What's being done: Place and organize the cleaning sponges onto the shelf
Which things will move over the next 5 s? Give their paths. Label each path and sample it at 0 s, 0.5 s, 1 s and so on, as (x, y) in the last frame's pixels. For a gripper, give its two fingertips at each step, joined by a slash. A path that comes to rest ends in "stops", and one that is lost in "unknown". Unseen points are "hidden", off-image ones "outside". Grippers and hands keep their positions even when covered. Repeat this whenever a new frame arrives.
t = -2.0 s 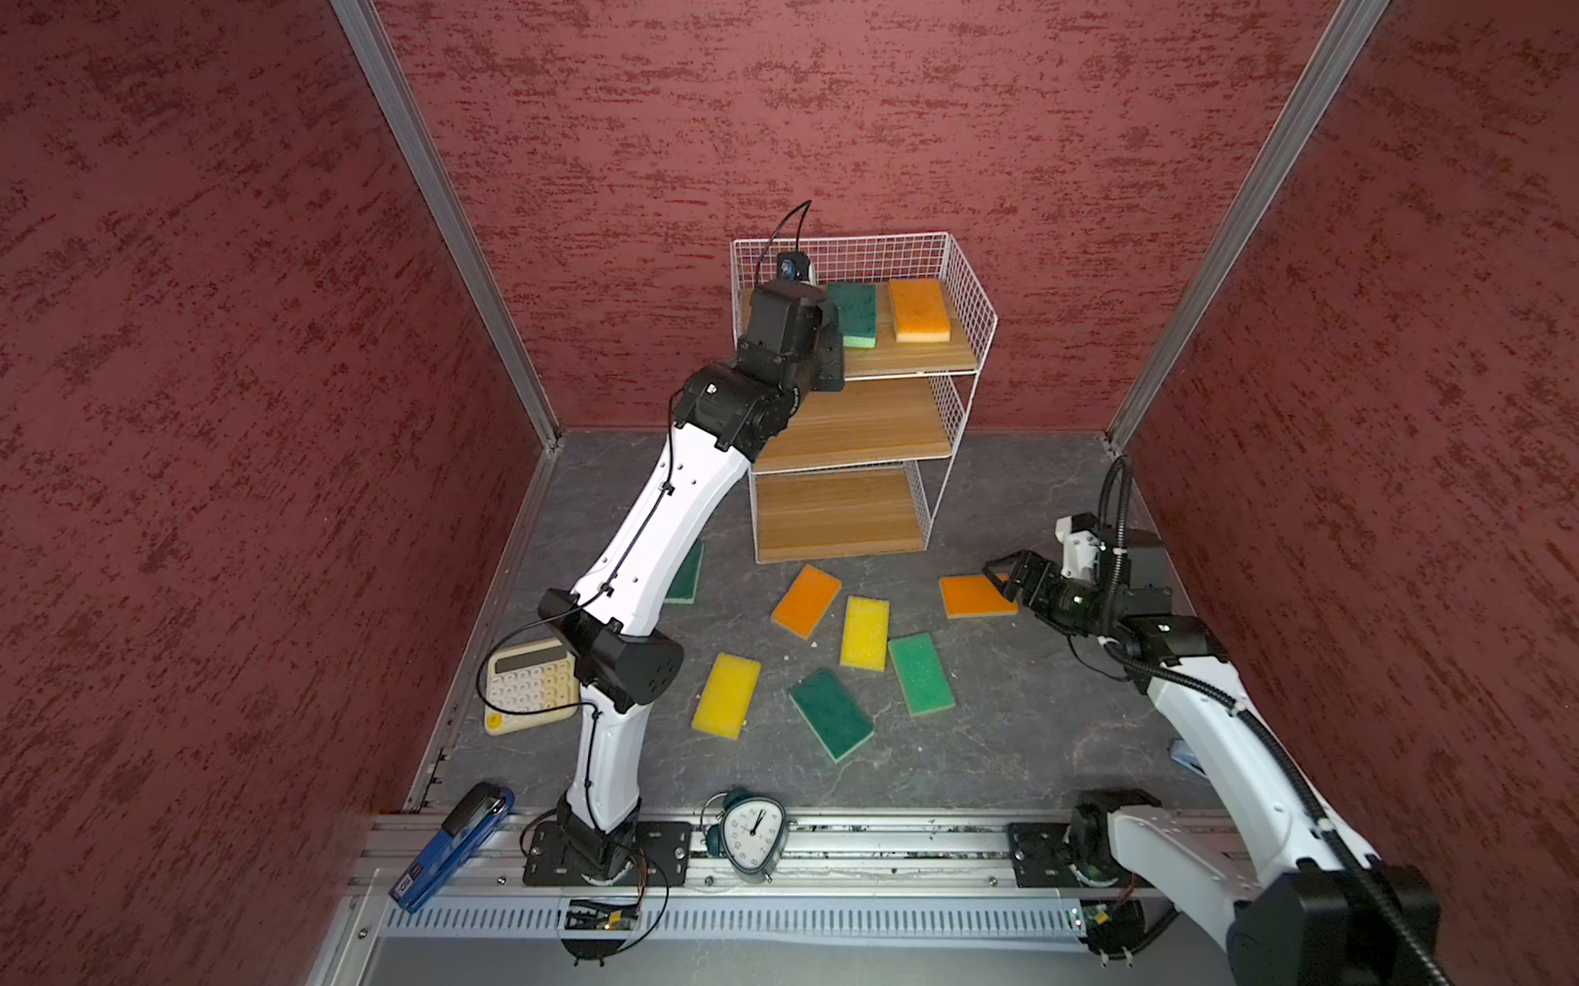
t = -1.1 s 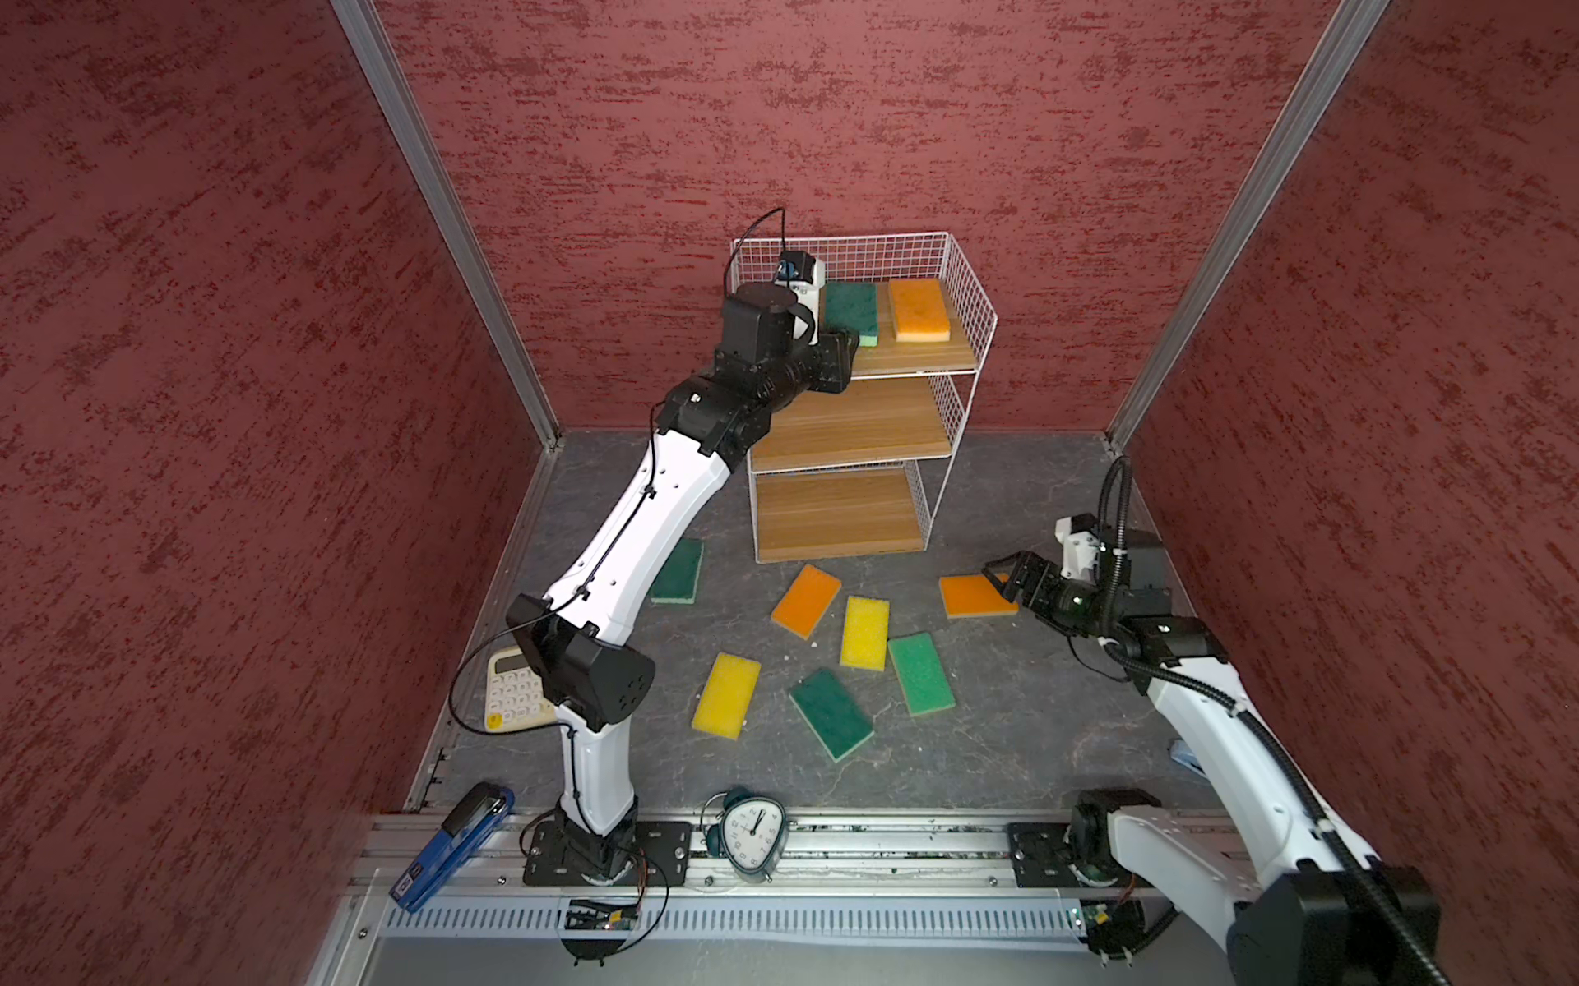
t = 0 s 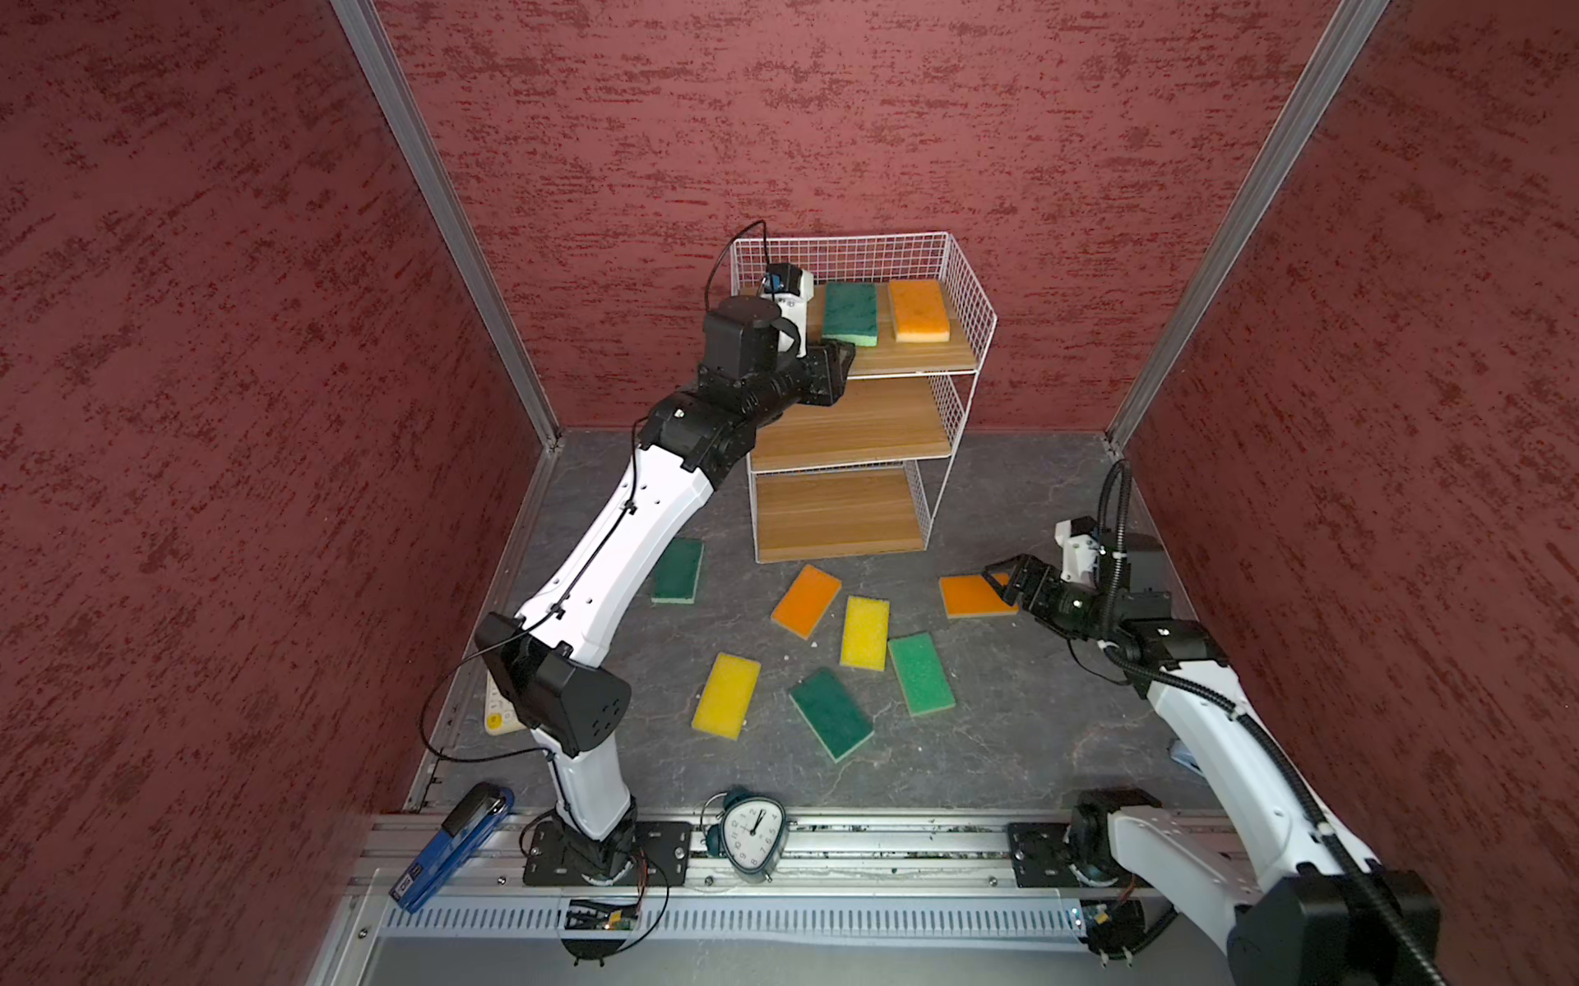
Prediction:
robot's left gripper: (821, 346)/(851, 348) (813, 331)/(848, 328) (817, 326)/(852, 321) (823, 326)/(858, 322) (829, 328)/(863, 324) (829, 331)/(864, 326) (817, 355)/(858, 352) (758, 481)/(807, 486) (695, 657)/(747, 657) (677, 722)/(735, 718) (689, 727)/(747, 725)
robot's right gripper: (985, 571)/(1022, 595) (985, 571)/(1022, 595) (984, 573)/(1021, 598) (984, 574)/(1021, 598) (985, 573)/(1023, 597) (986, 573)/(1024, 596) (987, 570)/(1025, 593) (968, 559)/(1007, 579) (925, 577)/(968, 594) (911, 590)/(957, 607) (903, 586)/(949, 602)

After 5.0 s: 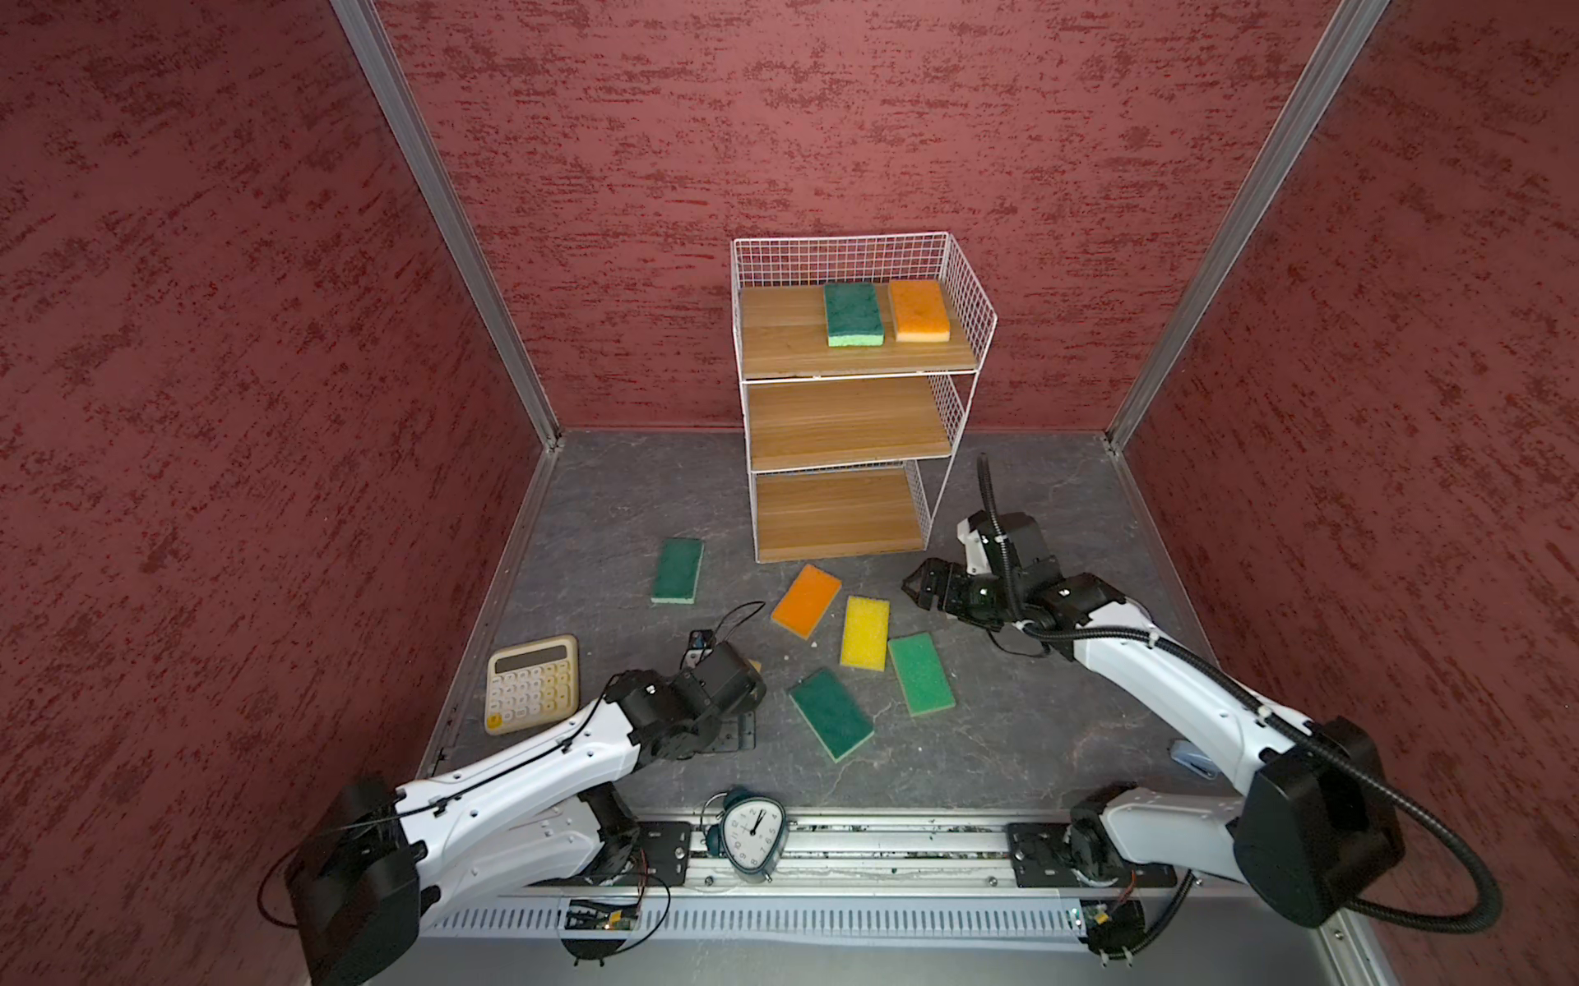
yellow sponge: (725, 695) (725, 695) hidden hidden hidden hidden hidden hidden (753, 548) (791, 450) (817, 362)
robot's left gripper: (688, 727)/(747, 725) (688, 722)/(746, 718) (698, 721)/(754, 722) (722, 718)/(776, 723) (725, 717)/(773, 718) (724, 716)/(766, 717) (717, 717)/(756, 717) (714, 670)/(755, 669) (725, 593)/(770, 597) (750, 490)/(800, 497) (782, 403)/(834, 412)
robot's right gripper: (903, 585)/(949, 602) (895, 567)/(942, 581) (894, 570)/(942, 583) (895, 573)/(942, 584) (895, 573)/(943, 583) (895, 573)/(943, 584) (895, 574)/(943, 583) (896, 572)/(945, 581) (905, 565)/(955, 571) (919, 540)/(969, 538) (927, 545)/(979, 540)

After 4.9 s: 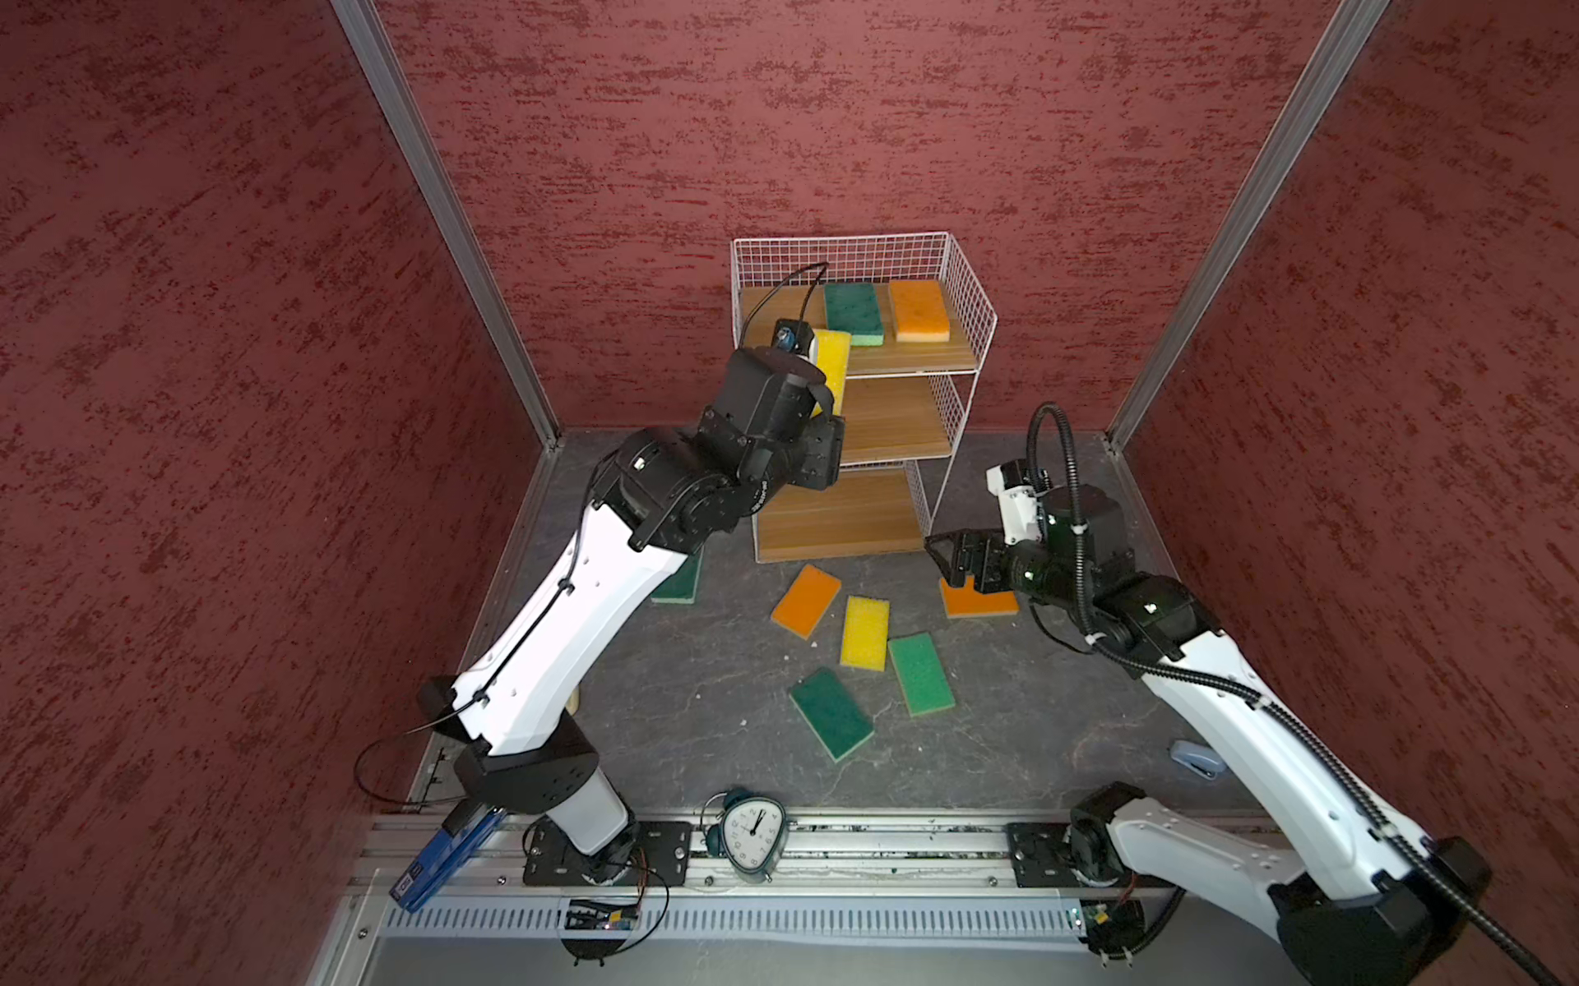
yellow sponge: (822, 372) (799, 323) (802, 301) (797, 301) (793, 302) (792, 307) (791, 313) (789, 318) hidden hidden (789, 330)
robot's left gripper: (781, 419)/(834, 429) (766, 371)/(817, 376) (771, 350)/(822, 353) (769, 349)/(821, 352) (761, 347)/(813, 349) (766, 352)/(817, 354) (760, 352)/(812, 351) (759, 352)/(815, 351) (761, 353)/(820, 348) (760, 358)/(822, 347) (755, 360)/(809, 347)

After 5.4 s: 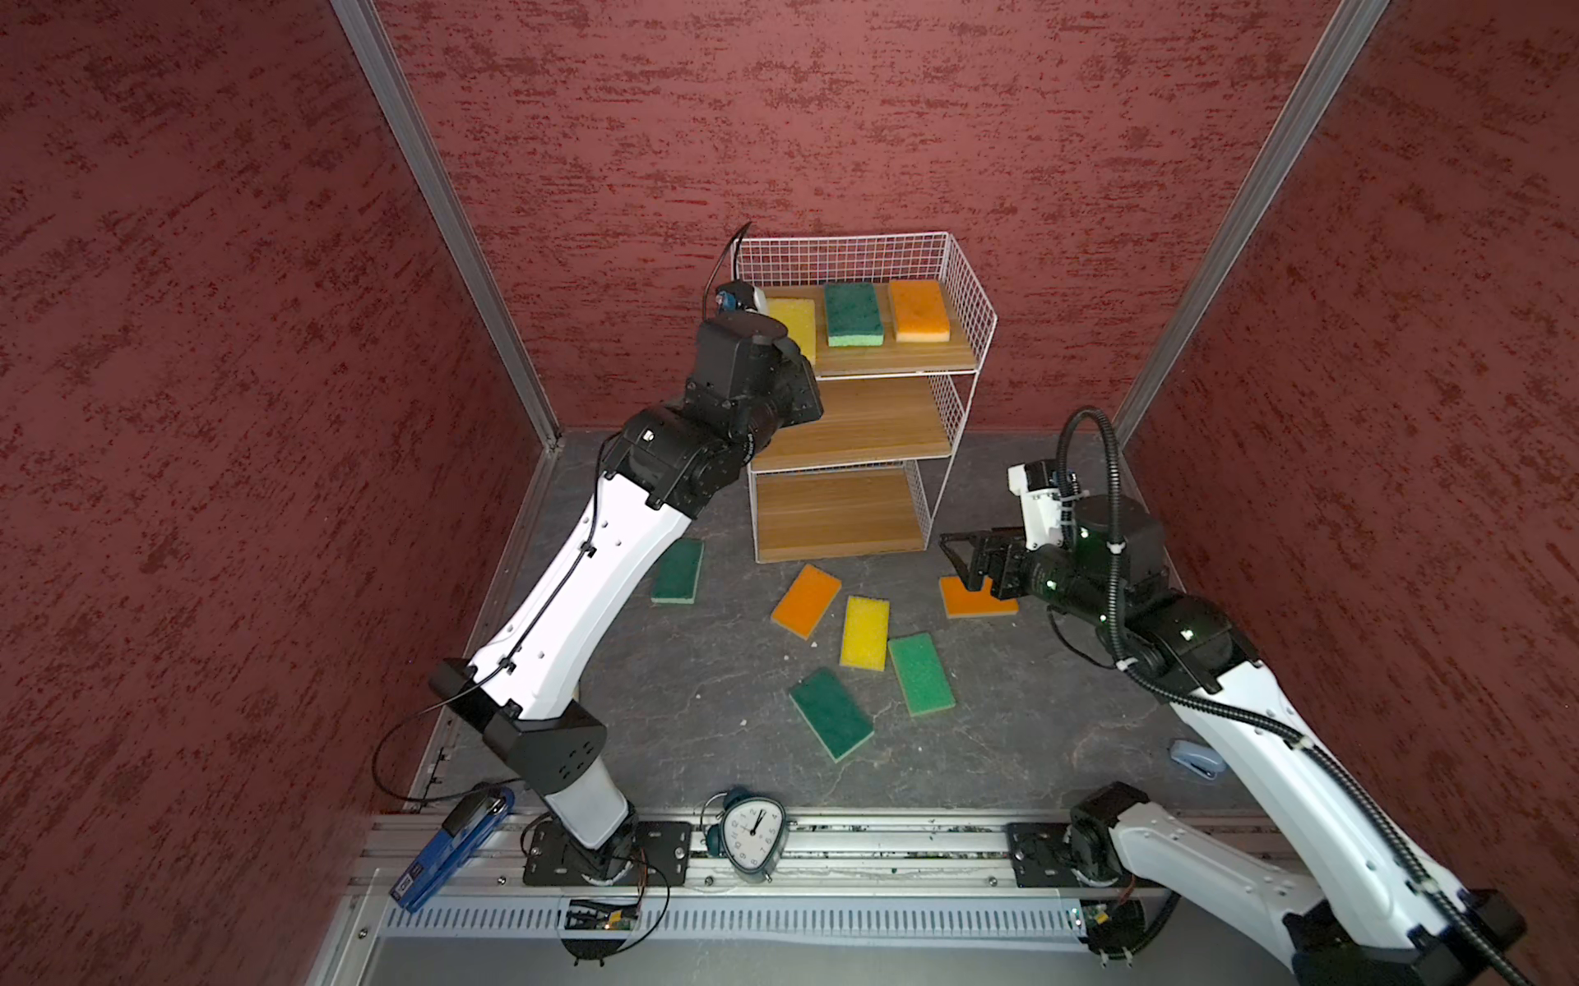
robot's left gripper: (785, 372)/(808, 366) (801, 368)/(804, 367) (803, 365)/(804, 365) (802, 363)/(804, 362) (794, 360)/(796, 359) (792, 352)/(794, 352) (799, 346)/(801, 345) (798, 344)/(800, 343) (796, 342)/(798, 341) (795, 344)/(801, 343) (786, 373)/(798, 370)

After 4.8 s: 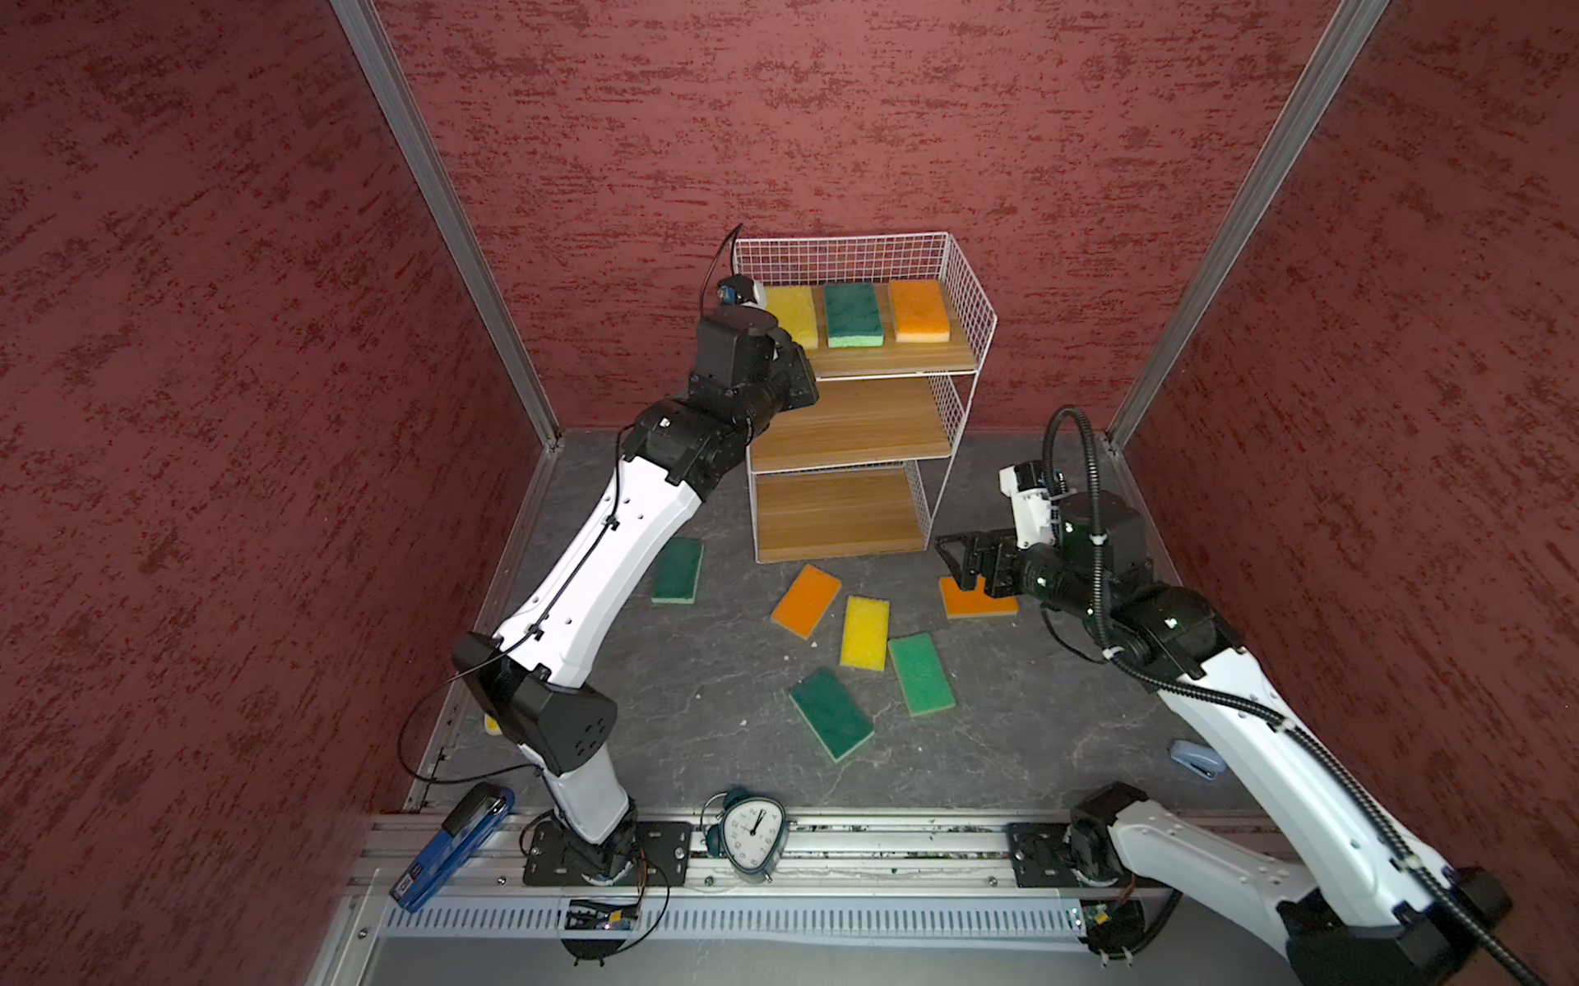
robot's left gripper: (791, 358)/(802, 355) (765, 401)/(780, 399) (726, 494)/(744, 491) (721, 570)/(741, 568) (723, 586)/(743, 583) (706, 577)/(725, 573) (691, 583)/(710, 577) (686, 590)/(704, 584) stops
robot's right gripper: (937, 542)/(989, 537) (938, 541)/(990, 539) (940, 558)/(990, 566) (951, 590)/(1002, 606) (951, 605)/(1005, 626) (962, 594)/(1018, 618) (996, 574)/(1047, 601) (992, 548)/(1034, 570) (987, 544)/(1025, 564) (989, 550)/(1015, 563) (990, 565)/(1009, 573)

